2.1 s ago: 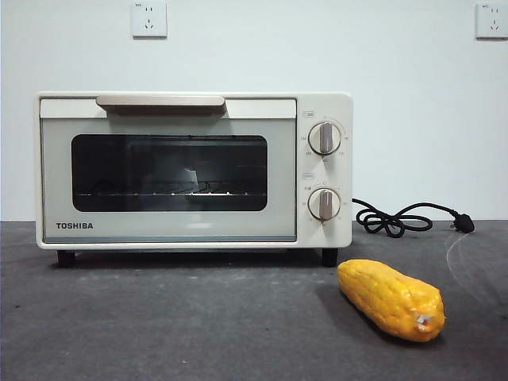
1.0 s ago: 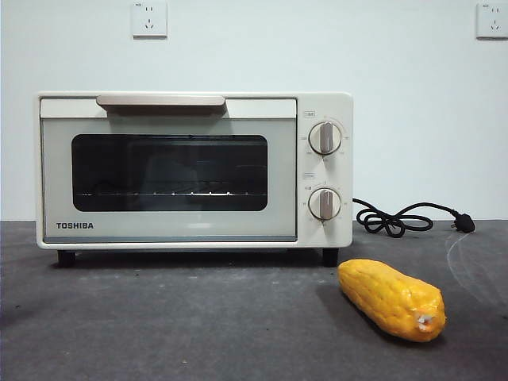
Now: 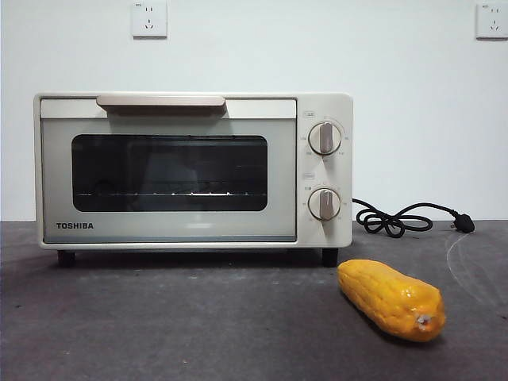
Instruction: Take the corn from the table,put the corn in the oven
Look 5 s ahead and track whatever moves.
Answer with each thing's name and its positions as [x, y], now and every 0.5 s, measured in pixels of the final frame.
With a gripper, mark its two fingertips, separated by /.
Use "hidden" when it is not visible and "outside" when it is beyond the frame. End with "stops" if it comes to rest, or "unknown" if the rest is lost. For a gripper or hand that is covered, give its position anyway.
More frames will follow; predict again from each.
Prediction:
yellow corn cob: [391, 299] [391, 299] [391, 299] [391, 299] [391, 299] [413, 304] [394, 194] [370, 54] hidden hidden hidden
oven door with glass window: [168, 170] [168, 170] [168, 170] [168, 170] [168, 170] [168, 170] [168, 170] [168, 170] [166, 170] [159, 175] [156, 222]
left gripper: outside outside outside [71, 4]/[75, 1] [70, 6]/[75, 2] [70, 6]/[75, 2] [98, 18]/[103, 14] [138, 47]/[142, 43] [153, 100]/[158, 96] [142, 126]/[148, 120] [95, 76]/[101, 71]
right gripper: outside outside [301, 54]/[383, 121] [279, 209]/[372, 217] [303, 289]/[395, 273] [371, 296]/[410, 279] [346, 185]/[388, 173] [317, 45]/[367, 38] outside outside outside

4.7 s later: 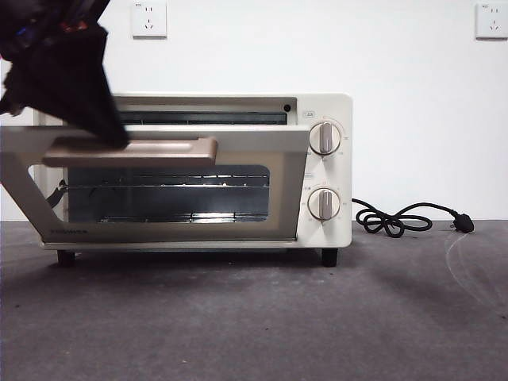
yellow corn cob: hidden hidden [151, 32] [152, 117] [164, 162] [184, 174] [198, 181] stops
oven door with glass window: [157, 182] [156, 247] [156, 262] stops
left gripper: [121, 148]/[128, 142] [78, 31]/[84, 27] outside outside outside outside outside outside outside outside outside
right gripper: outside outside [121, 4]/[149, 8] [125, 107]/[149, 100] [146, 168]/[160, 153] [168, 181]/[177, 167] [166, 189]/[175, 174] [115, 154]/[127, 142] [146, 75]/[155, 72] [311, 32]/[315, 30] [420, 47]/[414, 40]

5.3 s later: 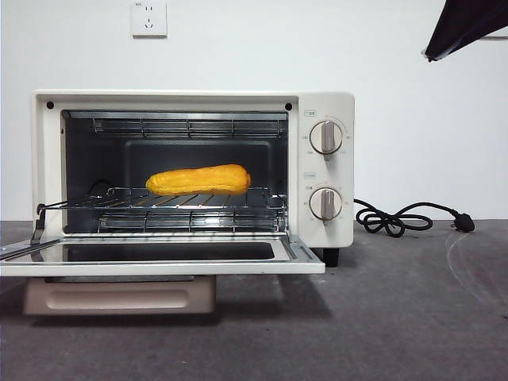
yellow corn cob: [199, 181] [199, 181] [200, 180] [202, 177] [204, 171] [207, 174] stops
oven door with glass window: [156, 262] [156, 262] [157, 259] [159, 244] [161, 185] [167, 168] stops
left gripper: outside outside outside outside [7, 207]/[10, 203] [35, 154]/[39, 150] [48, 115]/[52, 111] [48, 60]/[52, 56] outside outside outside
right gripper: [429, 61]/[424, 54] [428, 61]/[423, 54] [426, 60]/[421, 53] [427, 60]/[421, 53] [427, 60]/[421, 53] [427, 60]/[421, 53] [426, 60]/[421, 53] [426, 60]/[421, 53] [417, 50]/[412, 43] [414, 51]/[409, 44] [422, 62]/[418, 55]

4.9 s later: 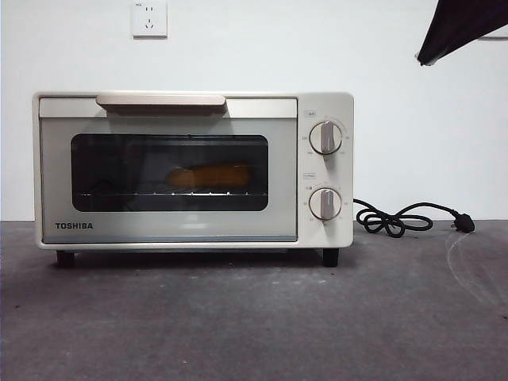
right gripper: [421, 65]/[418, 58] [423, 56]/[417, 49] [422, 55]/[416, 49] [422, 55]/[417, 48] [422, 55]/[417, 48] [422, 55]/[417, 48] [422, 55]/[417, 48] [422, 55]/[417, 48] [422, 55]/[417, 48] outside outside

